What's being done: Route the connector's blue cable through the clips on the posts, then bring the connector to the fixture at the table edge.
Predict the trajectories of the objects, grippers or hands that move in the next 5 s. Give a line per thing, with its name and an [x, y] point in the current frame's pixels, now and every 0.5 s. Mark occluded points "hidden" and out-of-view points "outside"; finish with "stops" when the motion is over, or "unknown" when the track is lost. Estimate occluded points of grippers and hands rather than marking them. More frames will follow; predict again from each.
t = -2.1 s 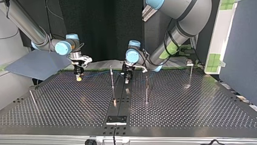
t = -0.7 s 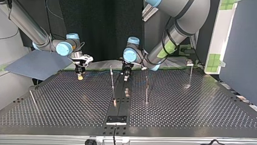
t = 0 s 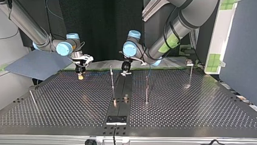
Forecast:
robot's left gripper: [125, 73] [123, 72] [119, 66] [116, 65] [114, 62] [114, 62] [115, 63] [116, 61] [123, 59] [123, 55] [128, 49]

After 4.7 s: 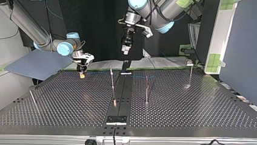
blue cable: [133, 76] [133, 76] [133, 76] [133, 76] [131, 76] [127, 76] [124, 76] [122, 76] stops
small black connector: [84, 75] [84, 75] [85, 75] [82, 75] [75, 78] [63, 82] [50, 84] [38, 83] [34, 83] [33, 82] [33, 81]
robot's left gripper: [125, 52] [130, 47] [135, 40] [139, 31] [145, 24] [147, 21] [147, 22] [149, 23] stops
robot's right gripper: [84, 75] [84, 75] [85, 75] [84, 74] [75, 78] [65, 82] [45, 85] [33, 85] [33, 84] [33, 82] [32, 82]

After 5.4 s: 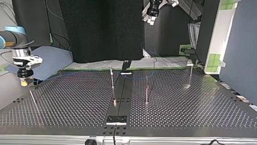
small black connector: [29, 82] [31, 82] [34, 83] [35, 84] stops
robot's right gripper: [27, 82] [31, 83] [31, 84] [34, 85] [35, 84] [34, 85] stops

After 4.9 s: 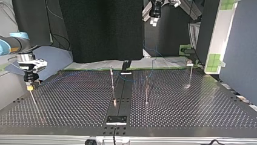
robot's left gripper: [153, 24] [153, 25] [153, 25] [153, 25] [153, 24] [154, 24] [153, 24] [153, 25] [156, 30] [160, 30] [160, 30]
robot's right gripper: [33, 86] [32, 86] [30, 86] [27, 86] [23, 84] [23, 79] [24, 78] [38, 72] [58, 66] [73, 63] [82, 60]

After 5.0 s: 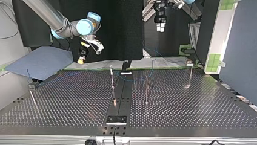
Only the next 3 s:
robot's right gripper: [82, 60] [93, 55] [99, 45] stops

